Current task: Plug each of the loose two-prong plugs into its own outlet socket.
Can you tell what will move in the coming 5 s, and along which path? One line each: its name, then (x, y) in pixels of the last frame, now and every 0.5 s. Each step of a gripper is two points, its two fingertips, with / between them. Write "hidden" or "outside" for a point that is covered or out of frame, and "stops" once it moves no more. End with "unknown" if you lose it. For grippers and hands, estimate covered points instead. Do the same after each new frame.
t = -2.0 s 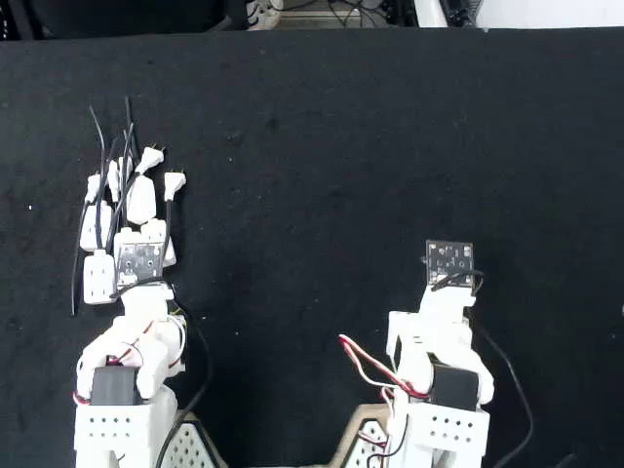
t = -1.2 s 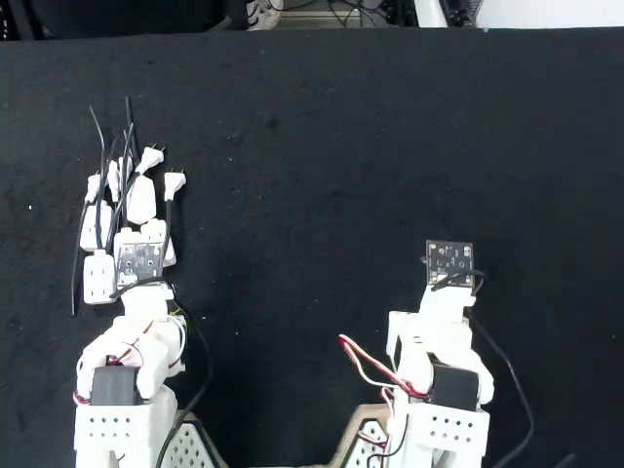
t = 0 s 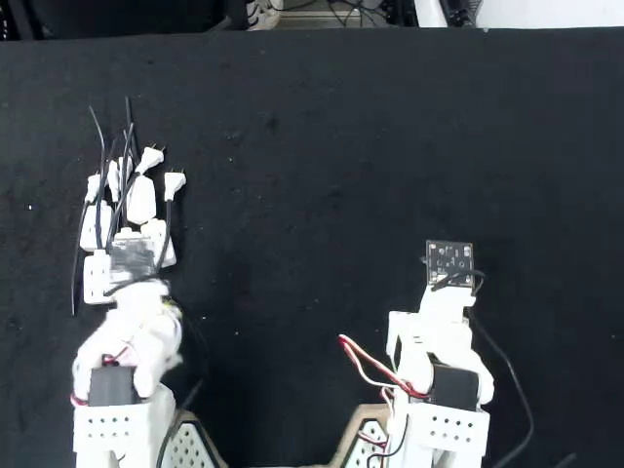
left gripper: (150, 300)/(168, 300) (125, 283)/(146, 281) (117, 263)/(144, 259) (110, 243)/(142, 237) (110, 235)/(146, 230) (116, 236)/(153, 233) (121, 230)/(159, 228) (125, 214)/(162, 212) (109, 215)/(145, 212) (101, 228)/(136, 223) (108, 241)/(142, 236)
right gripper: (426, 261)/(438, 261) (426, 261)/(438, 261) (426, 261)/(438, 261) (426, 261)/(438, 261) (426, 261)/(438, 261) (426, 261)/(438, 261) (425, 255)/(437, 254) (422, 239)/(436, 236) (366, 225)/(380, 220) (325, 227)/(339, 221) (319, 239)/(333, 232)

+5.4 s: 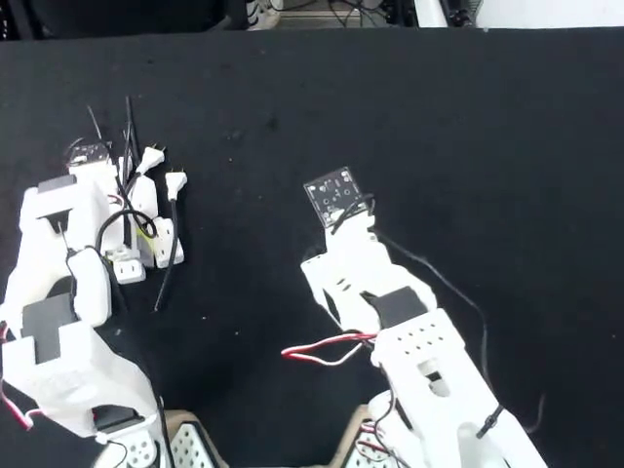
white outlet socket with black cord: (127, 256) hidden hidden hidden (253, 265) stops
white outlet socket with black cord: (166, 243) hidden hidden hidden hidden hidden (136, 242) (121, 241) (122, 241) hidden (122, 241)
white outlet socket with black cord: hidden hidden hidden hidden (95, 278) hidden hidden (87, 291) (87, 294) hidden (87, 294)
white outlet socket with black cord: hidden hidden (97, 226) (97, 226) (97, 226) hidden hidden hidden hidden (81, 225) (81, 225)
white outlet socket with black cord: (143, 199) hidden hidden hidden hidden hidden (130, 196) (123, 194) stops
white two-prong plug with black cord: (175, 184) hidden hidden hidden hidden hidden (165, 187) (161, 188) stops
white two-prong plug with black cord: (150, 159) hidden hidden hidden hidden hidden (167, 162) stops
white two-prong plug with black cord: hidden hidden (94, 187) (94, 187) (94, 187) hidden hidden hidden hidden hidden (74, 186)
white two-prong plug with black cord: hidden hidden (112, 177) (112, 177) (112, 177) hidden hidden (101, 180) (98, 181) hidden (98, 181)
left gripper: (113, 252)/(146, 246) (144, 245)/(176, 243) (175, 239)/(206, 241) (185, 234)/(220, 238) (182, 231)/(223, 234) (151, 231)/(191, 230) (111, 229)/(143, 222) (101, 222)/(127, 213) (118, 221)/(143, 214) (140, 230)/(165, 224) (186, 242)/(211, 241)
right gripper: (314, 249)/(328, 242) (326, 242)/(340, 236) (338, 235)/(353, 230) (339, 234)/(353, 229) (331, 236)/(346, 232) (321, 241)/(335, 235) (315, 244)/(329, 238) (303, 248)/(317, 242) (287, 252)/(304, 244) (274, 251)/(298, 239) (308, 236)/(339, 227)

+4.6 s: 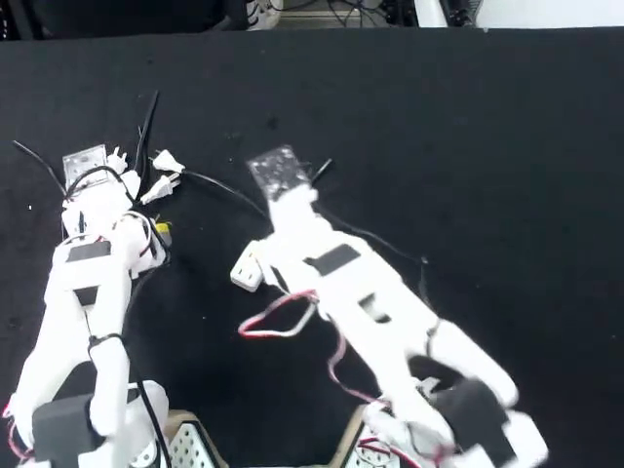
white outlet socket with black cord: (253, 265) (253, 265) (273, 277) (290, 285) (290, 285) (290, 283) (335, 240) (320, 294) (306, 302) (296, 290) (293, 288)
left gripper: (144, 232)/(170, 226) (196, 244)/(221, 244) (235, 266)/(257, 270) (227, 270)/(248, 274) (166, 245)/(189, 241) (141, 235)/(166, 228) (140, 229)/(164, 222) (129, 226)/(153, 218) stops
right gripper: (272, 251)/(296, 238) (318, 233)/(350, 224) (338, 228)/(373, 223) (328, 243)/(364, 237) (288, 280)/(326, 267) (275, 292)/(307, 279) (322, 249)/(349, 234) (316, 308)/(323, 281) (304, 318)/(309, 287) (304, 313)/(321, 278) (330, 285)/(350, 258)

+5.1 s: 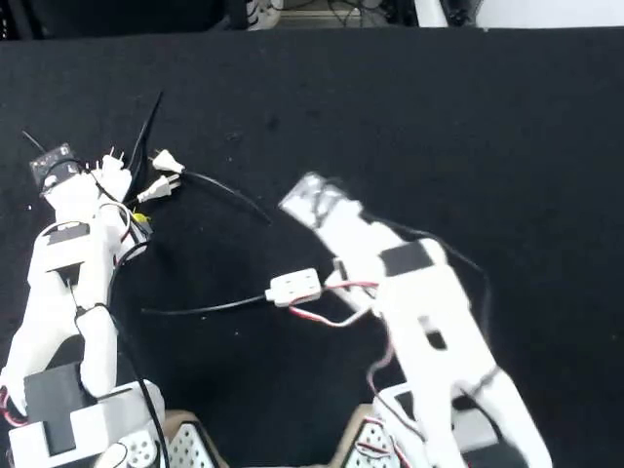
white two-prong plug with black cord: (156, 189) (156, 189) (155, 189) (153, 189) (151, 189) (148, 186) (147, 183) (148, 179) hidden (343, 294) (349, 303)
left gripper: (127, 225)/(150, 217) (124, 224)/(148, 216) (129, 213)/(157, 208) (136, 201)/(169, 199) (142, 190)/(176, 191) (141, 188)/(164, 186) (140, 184)/(156, 181) (175, 193)/(192, 192) (306, 254)/(323, 257) (288, 266)/(308, 267) (173, 230)/(199, 232)
right gripper: (336, 278)/(356, 254) (337, 279)/(357, 267) (337, 280)/(357, 269) (337, 280)/(357, 269) (337, 280)/(357, 269) (337, 280)/(357, 269) (342, 278)/(361, 268) (368, 269)/(389, 264) (407, 258)/(429, 261) (414, 256)/(436, 262) (414, 256)/(436, 262)

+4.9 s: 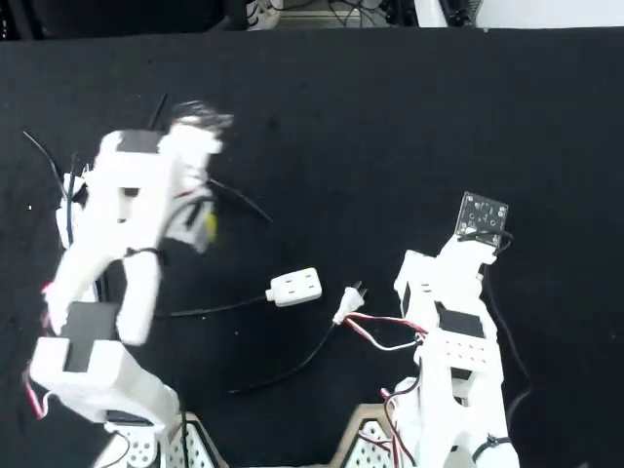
white two-prong plug with black cord: (349, 303) (349, 303) (347, 305) (345, 308) (337, 315) hidden (336, 320) hidden hidden hidden hidden
left gripper: (186, 232)/(213, 236) (121, 222)/(144, 219) (117, 226)/(139, 221) (154, 238)/(175, 237) (166, 244)/(186, 240) (166, 244)/(186, 240) (156, 246)/(176, 241) stops
right gripper: (414, 256)/(436, 262) (414, 256)/(436, 262) (392, 267)/(415, 270) (355, 286)/(381, 282) (332, 300)/(361, 292) (308, 322)/(336, 307) (326, 310)/(354, 299) (325, 314)/(350, 304) (324, 318)/(346, 308) (325, 320)/(344, 310) (340, 297)/(359, 288)

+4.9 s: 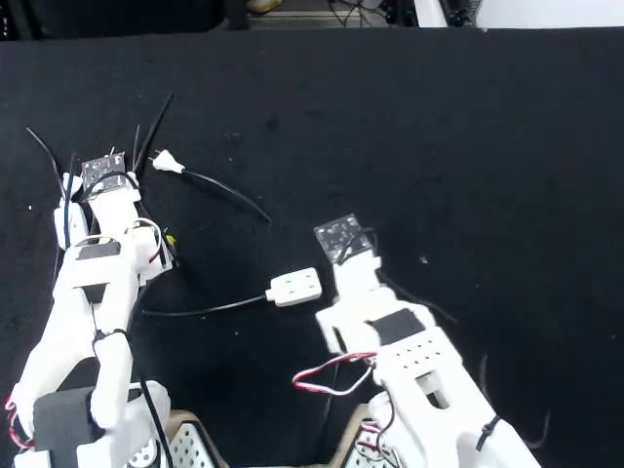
white two-prong plug with black cord: hidden hidden hidden hidden hidden hidden hidden (354, 295) (352, 296) (354, 298) (364, 284)
right gripper: (329, 315)/(347, 306) (385, 224)/(404, 217) (393, 233)/(404, 219) (371, 296)/(374, 277) (362, 315)/(367, 297) (361, 311)/(370, 294) (371, 309)/(382, 292) (360, 305)/(372, 290) (348, 304)/(363, 291) (348, 306)/(364, 292) (357, 291)/(373, 278)

